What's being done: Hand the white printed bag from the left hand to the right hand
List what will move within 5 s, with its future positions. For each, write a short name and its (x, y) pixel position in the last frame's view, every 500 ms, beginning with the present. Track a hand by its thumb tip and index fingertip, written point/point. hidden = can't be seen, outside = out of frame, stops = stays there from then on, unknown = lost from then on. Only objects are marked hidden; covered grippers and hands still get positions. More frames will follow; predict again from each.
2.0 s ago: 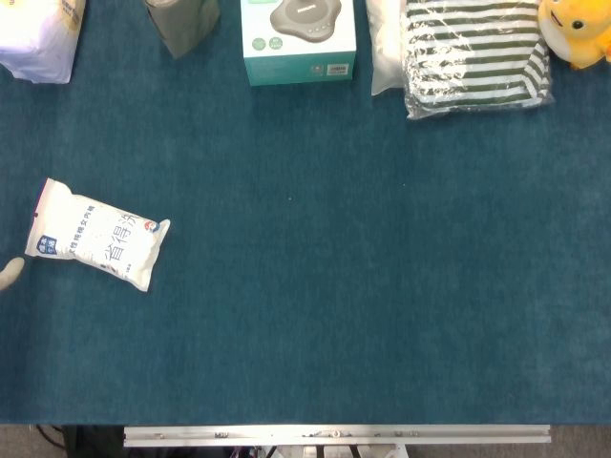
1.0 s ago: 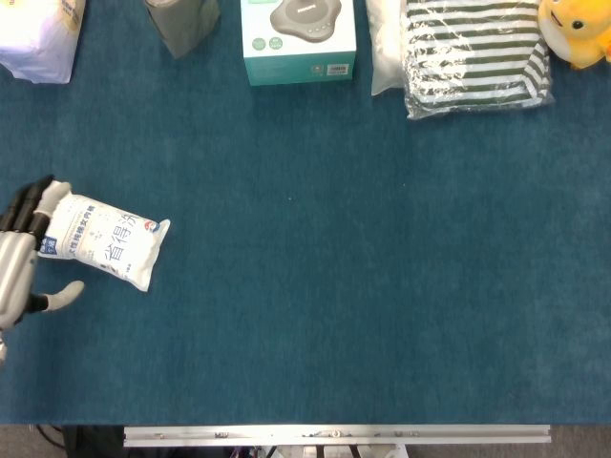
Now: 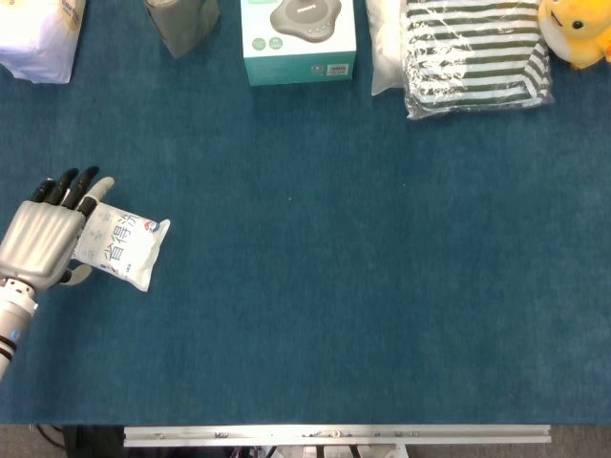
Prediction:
left hand: (89, 267)/(112, 179) (74, 270)/(96, 182) (72, 267)/(95, 182) (63, 267)/(88, 183) (66, 263)/(95, 182) (67, 260)/(98, 185) (62, 260)/(94, 188) (61, 260)/(93, 189) (62, 258)/(91, 194) (66, 256)/(93, 198) (71, 256)/(95, 197)

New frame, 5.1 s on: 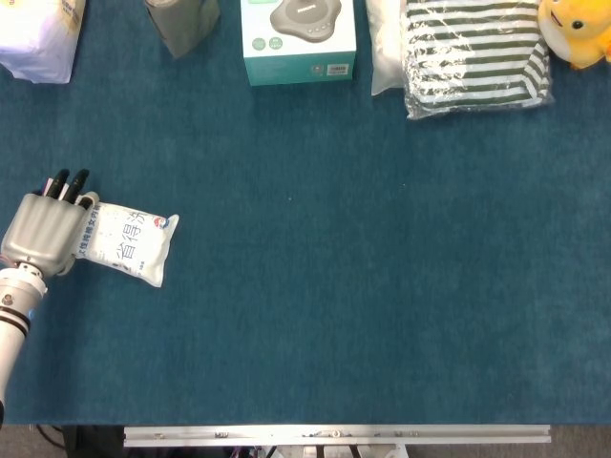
white printed bag: (106, 234) (115, 227) (154, 227) (212, 212) (247, 197) (279, 201) (302, 217) (320, 234) (335, 249) (348, 260) (357, 269)
left hand: (72, 257)/(95, 197) (80, 252)/(98, 191) (118, 254)/(137, 191) (180, 239)/(197, 176) (213, 225)/(230, 160) (243, 229)/(260, 163) (267, 246)/(286, 179) (286, 263)/(308, 196) (302, 276)/(327, 210) (314, 286)/(342, 221) (321, 295)/(351, 230)
right hand: outside outside (607, 253)/(609, 162) (544, 241)/(556, 151) (478, 246)/(473, 158) (438, 249)/(419, 168) (421, 256)/(393, 183) (411, 267)/(376, 202) (402, 270)/(374, 222) (399, 272)/(380, 235) (399, 274)/(393, 248)

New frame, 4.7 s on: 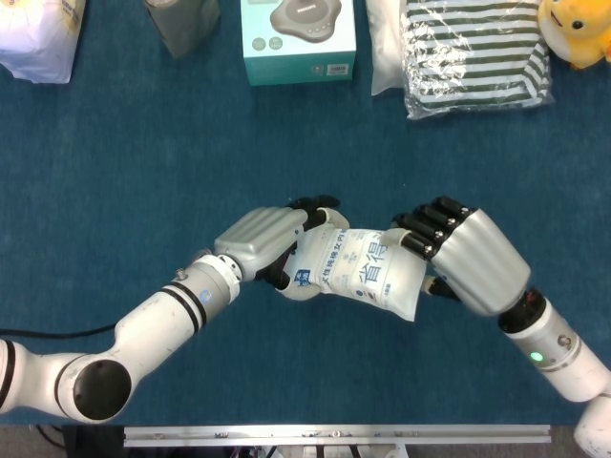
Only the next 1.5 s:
white printed bag: (352, 264) (360, 271) (366, 266) (374, 257)
left hand: (317, 290)/(347, 225) (324, 298)/(355, 233) (316, 310)/(351, 216) (311, 321)/(352, 219)
right hand: (397, 273)/(384, 240) (400, 274)/(400, 253) (402, 273)/(407, 254) (407, 270)/(413, 250)

